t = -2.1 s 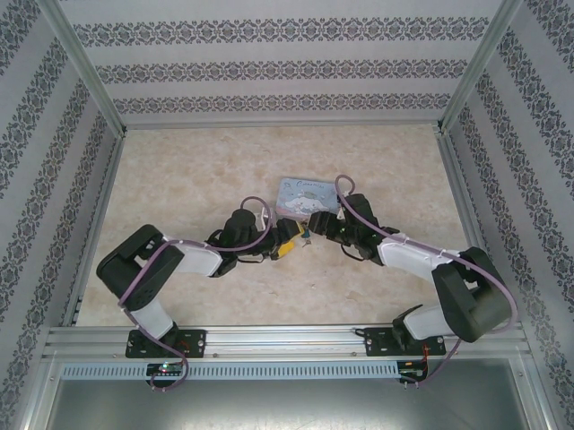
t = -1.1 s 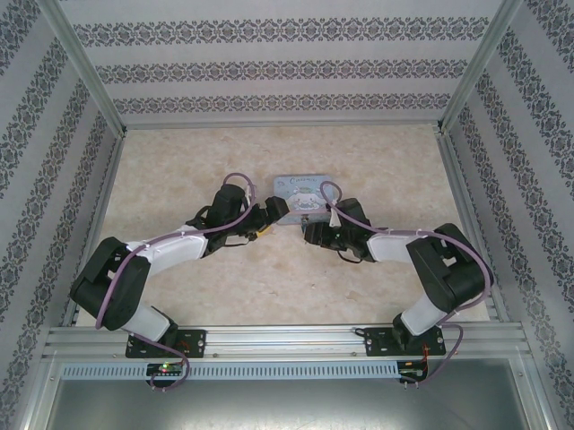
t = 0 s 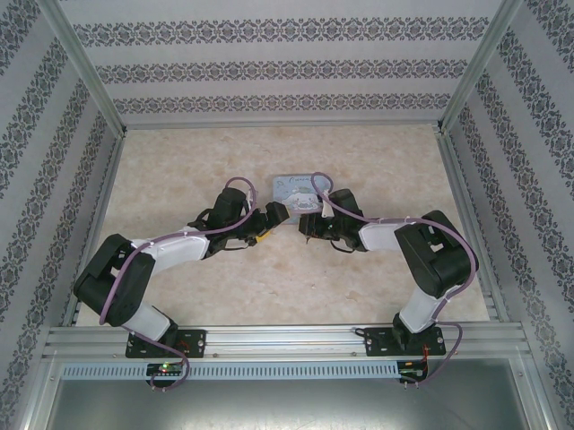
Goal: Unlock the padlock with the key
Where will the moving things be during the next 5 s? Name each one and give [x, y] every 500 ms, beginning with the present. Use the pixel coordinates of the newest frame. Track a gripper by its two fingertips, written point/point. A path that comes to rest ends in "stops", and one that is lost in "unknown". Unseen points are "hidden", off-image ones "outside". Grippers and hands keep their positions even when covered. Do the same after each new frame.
small silver key: [308, 238] [307, 238] [307, 238] [304, 238] [300, 237] [296, 236] stops
robot's left gripper: [270, 231]/[289, 216] [270, 232]/[289, 217] [270, 232]/[289, 217] [270, 232]/[289, 217] [271, 233]/[289, 218] [278, 241]/[289, 235] [285, 239]/[291, 236] [288, 236]/[293, 233] [278, 242]/[285, 238] [287, 239]/[293, 235] [292, 239]/[296, 236]

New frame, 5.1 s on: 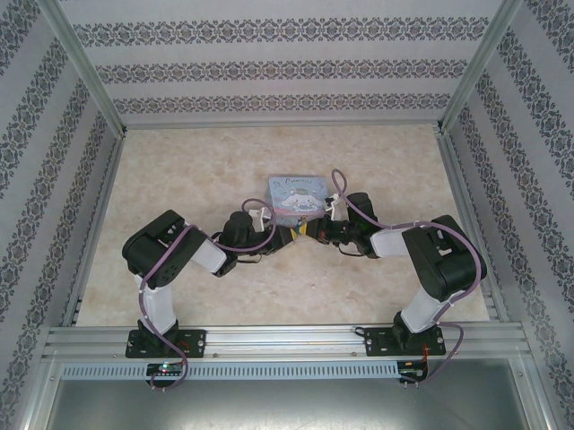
robot's left gripper: [292, 238]/[296, 236] [295, 234]/[298, 232] [295, 234]/[299, 231] [294, 237]/[297, 235] [297, 235]/[297, 234] [295, 235]/[296, 235] [285, 240]/[299, 243] [267, 221]/[289, 221] [256, 199]/[281, 198] [254, 207]/[279, 208] [256, 209]/[280, 209]

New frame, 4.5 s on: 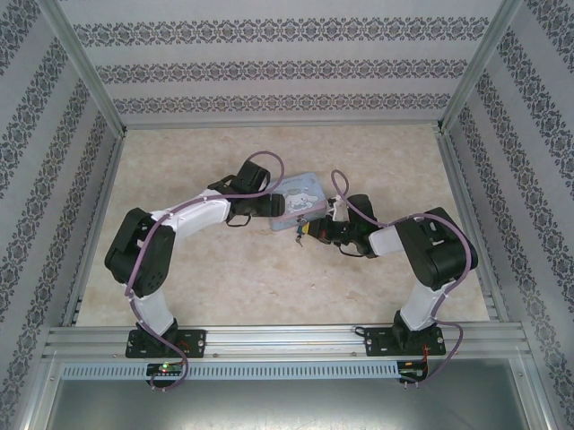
small blue padlock: [300, 228] [301, 227] [302, 225] [307, 220] [315, 211] [325, 216] [338, 240] [343, 245] stops
small silver key: [299, 239] [298, 238] [298, 235] [301, 229] [309, 220] [318, 223] [332, 245] [335, 251] stops
robot's left gripper: [254, 207]/[279, 207] [256, 209]/[280, 209] [258, 208]/[282, 208] [261, 208]/[284, 208] [264, 207]/[286, 207] [264, 207]/[287, 207] [250, 212]/[279, 212] [204, 181]/[239, 177] [162, 189]/[199, 187] [156, 207]/[188, 203] [165, 206]/[196, 204]
robot's right gripper: [305, 230]/[305, 230] [304, 231]/[304, 231] [306, 226]/[306, 226] [311, 221]/[311, 221] [317, 215]/[317, 215] [328, 208]/[328, 208] [337, 238]/[339, 241] [352, 216]/[369, 234] [387, 186]/[418, 198] [381, 200]/[412, 206] [372, 197]/[402, 198]

